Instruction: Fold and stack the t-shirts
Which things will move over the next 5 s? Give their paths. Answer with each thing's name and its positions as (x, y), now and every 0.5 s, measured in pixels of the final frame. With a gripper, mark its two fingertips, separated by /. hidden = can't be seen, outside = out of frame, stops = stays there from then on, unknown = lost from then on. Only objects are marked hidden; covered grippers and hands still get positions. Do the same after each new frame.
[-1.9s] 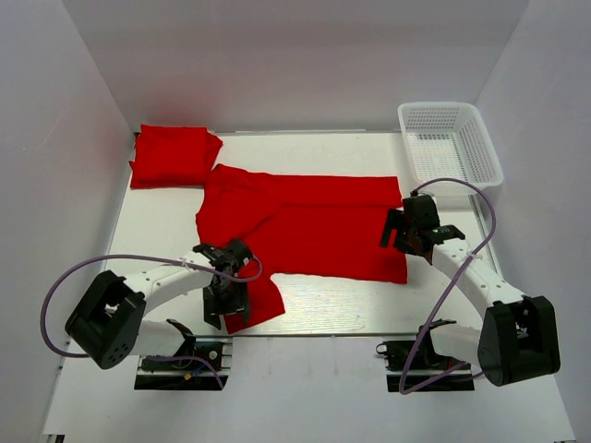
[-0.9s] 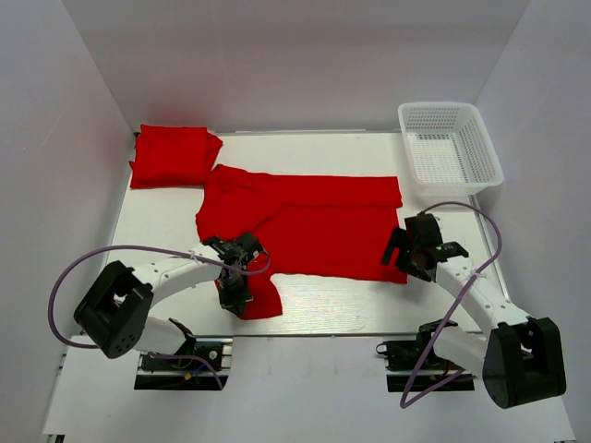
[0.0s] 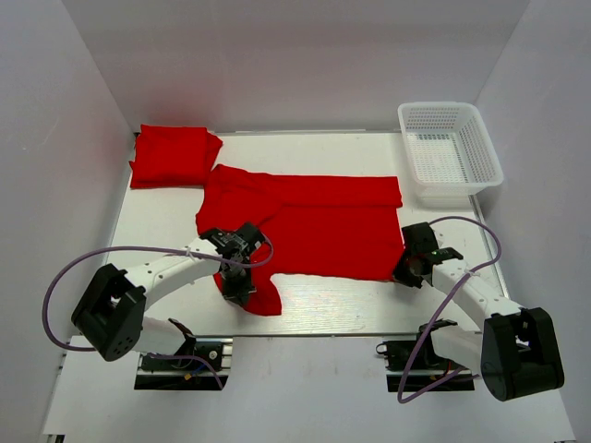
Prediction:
red t-shirt: (292, 230) (295, 226) (296, 223) (296, 216) (297, 211) stops
robot's left gripper: (245, 305)/(245, 305) (259, 274)/(259, 274) (252, 247)/(252, 247) (245, 222)/(245, 222) (239, 192)/(239, 192) (233, 187)/(233, 187) (233, 185)/(233, 185) (216, 183)/(242, 175) (226, 191)/(252, 185) (238, 200)/(262, 195) (241, 199)/(264, 193)
robot's right gripper: (397, 279)/(397, 279) (395, 267)/(395, 267) (394, 254)/(394, 254) (395, 234)/(395, 234) (395, 220)/(395, 220) (397, 212)/(397, 212) (396, 211)/(396, 211) (384, 208)/(405, 215) (369, 205)/(396, 211) (354, 215)/(379, 219) (353, 220)/(378, 223)

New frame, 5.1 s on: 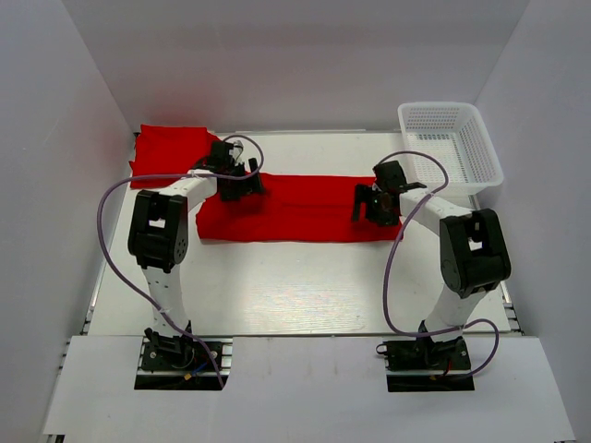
robot's left gripper: (241, 198)/(264, 192) (241, 192)/(264, 186) (246, 170)/(268, 163) (245, 153)/(267, 147) (236, 153)/(260, 149) (234, 193)/(258, 190) (236, 194)/(260, 190) (237, 182)/(260, 177) (239, 170)/(262, 164) (249, 159)/(270, 153) (247, 139)/(269, 134)
robot's right gripper: (353, 220)/(378, 224) (355, 221)/(380, 225) (358, 224)/(383, 228) (360, 215)/(386, 219) (360, 210)/(386, 214) (360, 214)/(386, 217) (360, 217)/(386, 220) (361, 221)/(386, 225) (361, 221)/(387, 225) (361, 221)/(387, 225) (363, 208)/(389, 211)

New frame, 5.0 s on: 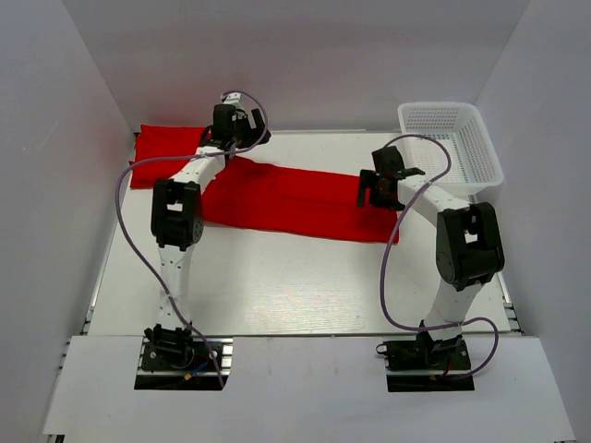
red t-shirt: (296, 198) (298, 199) (302, 205) (303, 222) (306, 227) (305, 227) (305, 227) (305, 227) (305, 227) (306, 224) (307, 211)
robot's left gripper: (246, 138)/(269, 134) (235, 182)/(259, 178) (249, 169)/(272, 165) (311, 157)/(330, 157) (320, 160)/(339, 159) (278, 152)/(304, 151) (233, 279)/(261, 278) (240, 301)/(266, 301) (268, 302)/(268, 302) (272, 294)/(272, 294) (280, 249)/(280, 249)
robot's right gripper: (363, 205)/(389, 208) (352, 192)/(377, 193) (351, 221)/(376, 224) (302, 287)/(321, 282) (297, 294)/(316, 287) (319, 256)/(344, 245) (337, 289)/(365, 287) (333, 303)/(357, 304) (338, 310)/(338, 310) (335, 296)/(335, 296) (335, 252)/(335, 252)

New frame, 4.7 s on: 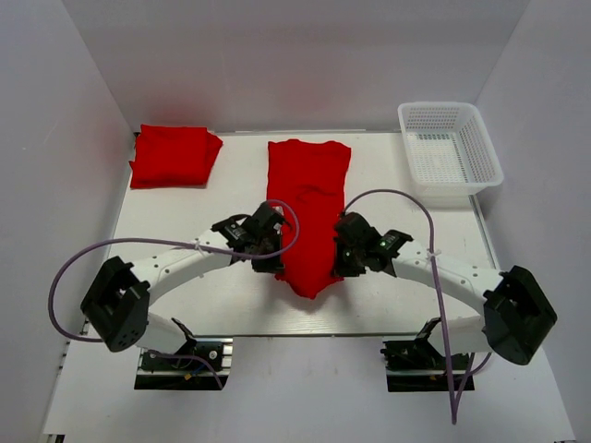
red t-shirt: (307, 216) (307, 205) (306, 196) (306, 193) stops
robot's left gripper: (281, 271)/(281, 271) (277, 224)/(277, 224) (276, 201)/(276, 201) (275, 192)/(275, 192) (262, 192)/(286, 186) (244, 181)/(271, 174) (231, 236)/(258, 229) (223, 240)/(251, 233) stops
robot's right gripper: (333, 273)/(333, 273) (339, 229)/(339, 229) (339, 203)/(339, 203) (342, 197)/(342, 197) (327, 190)/(349, 192) (319, 188)/(343, 184) (291, 211)/(311, 205) (288, 206)/(308, 200) (287, 181)/(309, 173) (293, 173)/(314, 162) (283, 208)/(300, 196)

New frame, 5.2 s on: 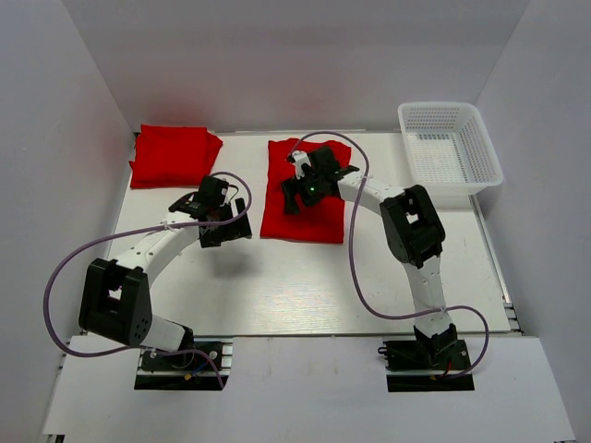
red t-shirt: (306, 191) (307, 185) (307, 185) (307, 185) (307, 184) (308, 184) (309, 183) (302, 211) (303, 214) (302, 204) (302, 194)
robot's left gripper: (221, 243)/(249, 236) (221, 245)/(249, 238) (221, 247)/(249, 241) (238, 226)/(265, 223) (243, 223)/(269, 224) (252, 221)/(271, 222) (272, 220)/(272, 220) (262, 255)/(262, 255) (266, 229)/(266, 229) (264, 192)/(264, 192) (259, 173)/(259, 173)
robot's right gripper: (285, 212)/(302, 201) (285, 192)/(306, 184) (293, 163)/(316, 156) (328, 193)/(355, 192) (334, 212)/(361, 214) (333, 224)/(358, 228) (336, 228)/(336, 228) (344, 245)/(344, 245) (345, 231)/(345, 231) (343, 190)/(343, 190) (341, 170)/(341, 170)

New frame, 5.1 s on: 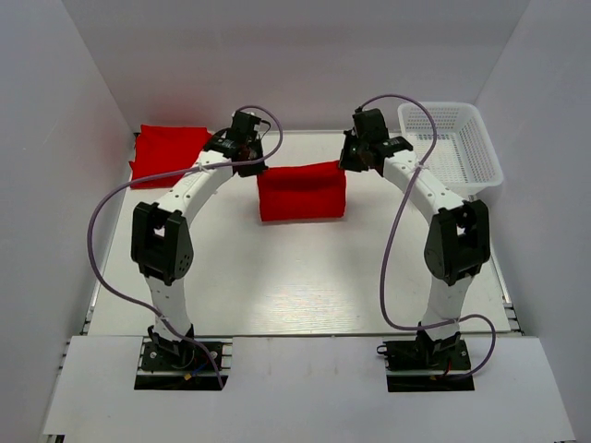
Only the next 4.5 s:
red t-shirt: (302, 192) (302, 192) (301, 191) (302, 188) (302, 188) (302, 188) (303, 188) (303, 189) (287, 182) (252, 163)
robot's left gripper: (259, 172)/(259, 172) (261, 170)/(261, 170) (262, 171)/(263, 171) (244, 167)/(269, 162) (247, 187)/(272, 184) (248, 191)/(273, 188) (256, 191)/(273, 190) (273, 190)/(273, 190) (265, 161)/(265, 161) (236, 134)/(236, 134)
robot's right gripper: (340, 165)/(340, 165) (338, 164)/(338, 164) (336, 165)/(336, 165) (326, 155)/(348, 160) (342, 182)/(366, 186) (351, 184)/(377, 187) (354, 189)/(381, 192) (363, 190)/(390, 193) (377, 196)/(406, 203) (382, 199)/(411, 207)

